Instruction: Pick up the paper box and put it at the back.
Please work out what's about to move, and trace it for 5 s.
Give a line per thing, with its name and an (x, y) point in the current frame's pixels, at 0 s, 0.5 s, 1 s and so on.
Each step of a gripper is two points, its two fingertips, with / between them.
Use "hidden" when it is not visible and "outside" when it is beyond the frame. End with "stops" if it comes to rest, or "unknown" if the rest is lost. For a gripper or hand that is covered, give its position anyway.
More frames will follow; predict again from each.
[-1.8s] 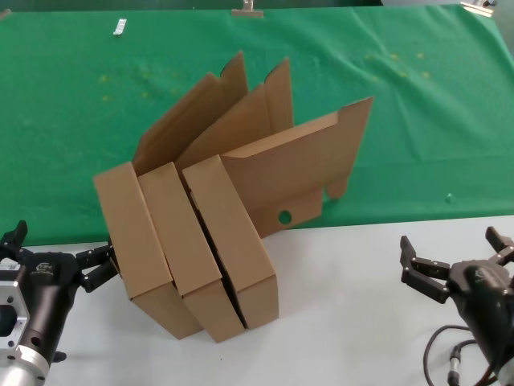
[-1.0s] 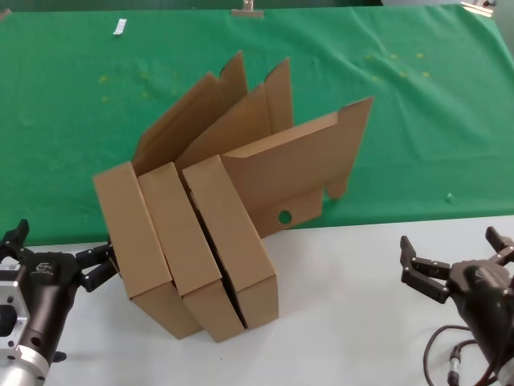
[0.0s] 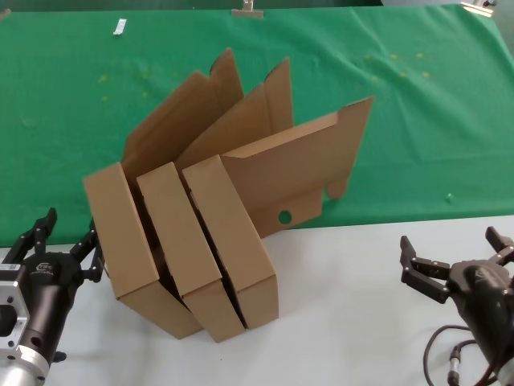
left gripper: (53, 209)/(97, 211) (67, 209)/(84, 209) (68, 208)/(82, 209) (61, 209)/(89, 210) (55, 209)/(95, 211) (39, 215)/(108, 216) (25, 220)/(118, 221) (24, 221)/(119, 223) stops
right gripper: (404, 237)/(489, 228) (404, 237)/(489, 228) (404, 237)/(489, 228) (404, 237)/(489, 228) (404, 237)/(489, 228) (404, 237)/(489, 228) (402, 244)/(482, 228) (390, 275)/(448, 225) (377, 307)/(413, 222) (335, 360)/(347, 257) (278, 374)/(277, 270)

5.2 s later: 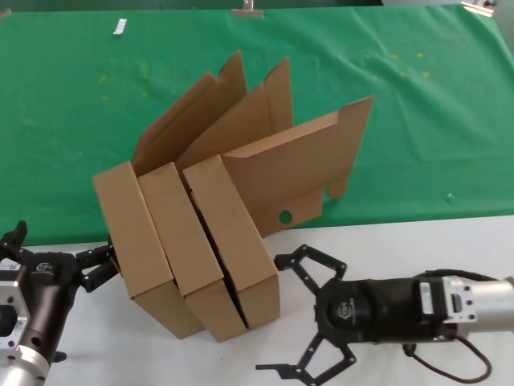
brown cardboard box with open lid: (263, 206) (263, 206) (265, 205) (326, 136) (387, 66) (410, 47) (407, 61) (447, 89) (460, 118) (461, 99) (460, 94)
right gripper: (257, 367)/(254, 262) (247, 344)/(255, 274) (253, 315)/(258, 293) (308, 232)/(311, 216) (362, 148)/(364, 140) (395, 117)/(398, 111) (414, 119)/(418, 113) (466, 146)/(471, 140) (472, 173)/(478, 168) (474, 166)/(482, 160) (480, 158)/(492, 152)

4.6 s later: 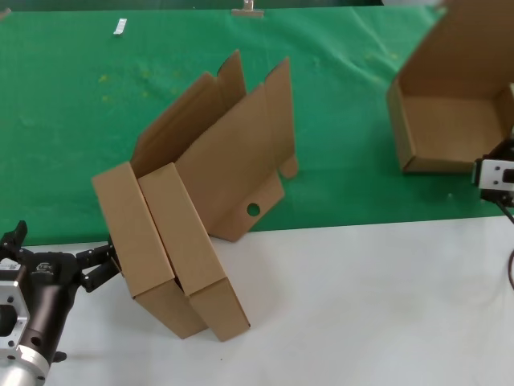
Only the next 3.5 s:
right gripper: (475, 162)/(483, 157) (481, 157)/(495, 151) (486, 152)/(507, 144) (486, 159)/(512, 148) (479, 183)/(512, 165) (443, 227)/(512, 203) (430, 229)/(504, 204) (416, 231)/(493, 206)

